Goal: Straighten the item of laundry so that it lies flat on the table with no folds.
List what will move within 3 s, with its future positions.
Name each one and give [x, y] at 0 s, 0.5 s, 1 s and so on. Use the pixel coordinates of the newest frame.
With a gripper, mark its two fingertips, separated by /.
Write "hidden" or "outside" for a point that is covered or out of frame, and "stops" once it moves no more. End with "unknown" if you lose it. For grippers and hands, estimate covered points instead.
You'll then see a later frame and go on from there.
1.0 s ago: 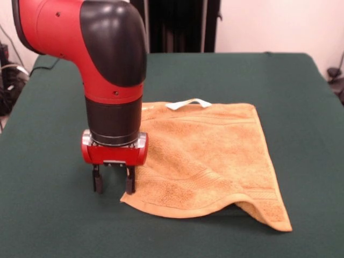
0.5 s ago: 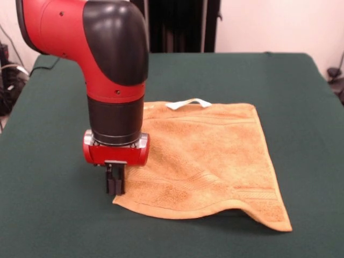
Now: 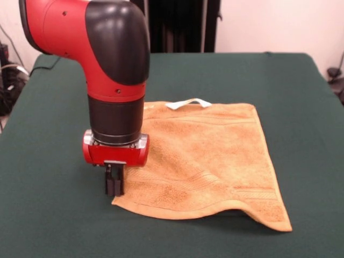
orange towel: [197, 162] [195, 163] [191, 173] [191, 180] [190, 182] stops
gripper: [115, 194]/[115, 194] [111, 203]/[111, 203] [104, 239]/[104, 239] outside outside outside outside

